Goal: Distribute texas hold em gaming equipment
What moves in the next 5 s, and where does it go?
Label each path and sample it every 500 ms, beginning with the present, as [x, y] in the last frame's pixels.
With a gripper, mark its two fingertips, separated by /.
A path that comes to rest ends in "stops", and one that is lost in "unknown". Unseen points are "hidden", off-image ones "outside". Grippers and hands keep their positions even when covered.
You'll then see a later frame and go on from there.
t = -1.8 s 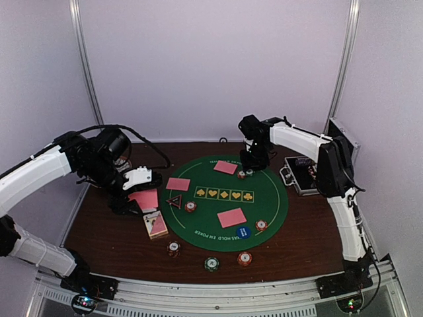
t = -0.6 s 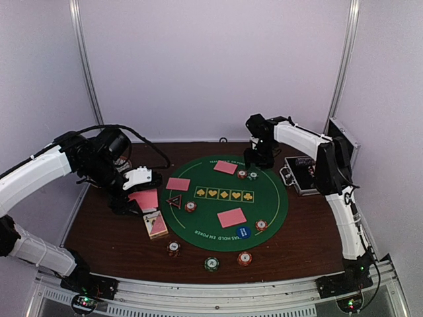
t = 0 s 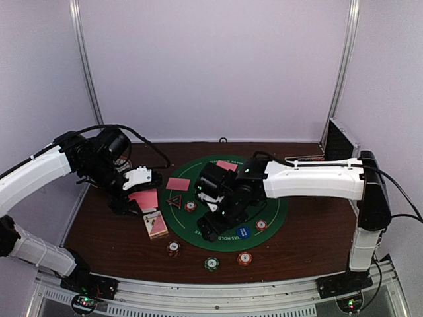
green poker chip stack: [211, 264] [211, 264] hidden hidden hidden hidden hidden [186, 224] stops
robot's right gripper: [205, 236]/[226, 223] [201, 269]/[222, 254] [205, 270]/[220, 259] [204, 268]/[218, 258] [207, 267]/[216, 259] [203, 259]/[212, 252] [189, 224]/[199, 220] [181, 224]/[191, 220] [178, 223]/[192, 219] [192, 224]/[210, 218] [201, 264]/[221, 251]

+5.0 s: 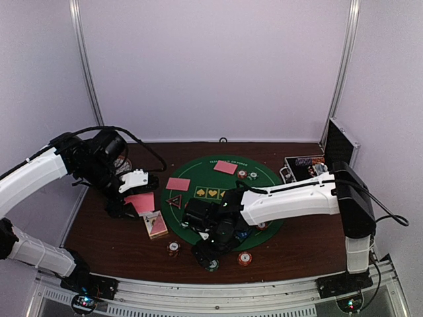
green poker chip stack: [211, 265] hidden hidden hidden [268, 219] [276, 215] [275, 216] [274, 216] [274, 216] hidden hidden
deck of red-backed cards: [140, 203] [140, 204] [140, 204] [140, 204] [140, 204] [140, 204] [140, 204] [138, 205] [134, 205] [130, 208] [130, 209]
robot's left gripper: [139, 200]/[138, 219] [139, 201]/[138, 219] [139, 201]/[138, 219] [139, 201]/[138, 219] [139, 201]/[138, 219] [139, 201]/[138, 219] [138, 201]/[138, 219] [138, 201]/[138, 219] [133, 201]/[133, 220] [130, 204]/[130, 223] [129, 205]/[129, 224]
robot's right gripper: [201, 263]/[221, 250] [203, 269]/[219, 258] [208, 266]/[218, 259] [212, 251]/[222, 244] [266, 220]/[276, 217] [271, 214]/[281, 213] [266, 216]/[282, 214] [232, 210]/[252, 203] [171, 252]/[191, 238] [165, 254]/[181, 242] [168, 253]/[181, 243]

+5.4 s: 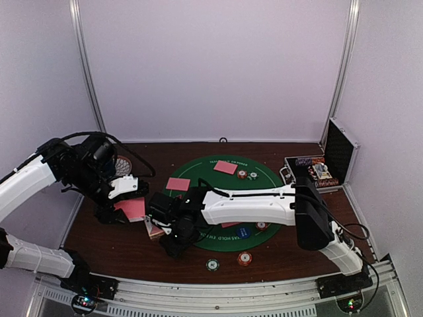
robot's right gripper: [170, 253]/[181, 245] [171, 252]/[179, 245] [177, 241]/[185, 235] [163, 250]/[180, 235] [161, 253]/[176, 240] [165, 254]/[176, 243] [166, 252]/[176, 242] [167, 250]/[175, 242] stops

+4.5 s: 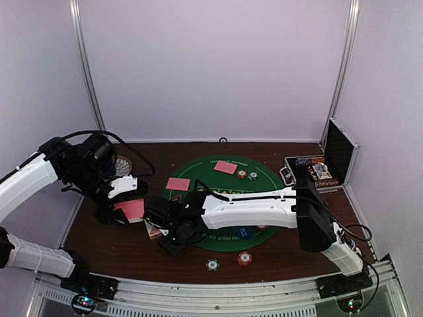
robot's right gripper: [168, 250]/[177, 241] [168, 249]/[177, 241] [169, 248]/[177, 241] [173, 239]/[181, 231] [215, 191]/[225, 187] [225, 176]/[234, 173] [225, 179]/[233, 177] [225, 178]/[235, 177] [215, 163]/[232, 160] [184, 233]/[205, 218] [164, 253]/[182, 236]

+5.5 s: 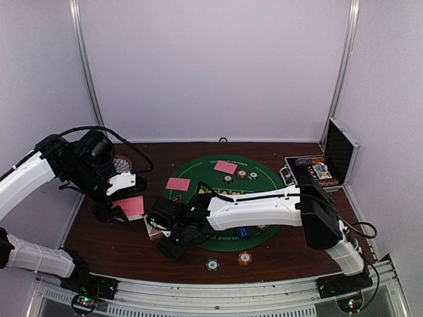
robot's right gripper: [166, 253]/[179, 240] [169, 251]/[179, 242] [170, 250]/[178, 242] [176, 229]/[184, 222] [189, 233]/[198, 227] [186, 233]/[199, 225] [182, 232]/[199, 220] [169, 251]/[186, 238] [169, 254]/[182, 243] [170, 253]/[179, 245] [172, 250]/[180, 243]

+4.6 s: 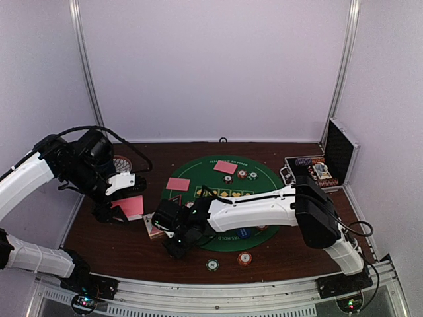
deck of red-backed cards: [128, 208] [128, 208] [128, 208] [128, 209] [129, 209] [129, 209] [129, 209] [129, 209] [131, 208] [136, 207] [137, 206]
robot's right gripper: [171, 252]/[179, 245] [171, 246]/[180, 238] [201, 230]/[211, 225] [258, 198]/[268, 196] [261, 204]/[271, 202] [256, 209]/[265, 207] [256, 213]/[266, 211] [253, 212]/[269, 209] [222, 187]/[246, 190] [165, 200]/[184, 211] [146, 198]/[162, 212]

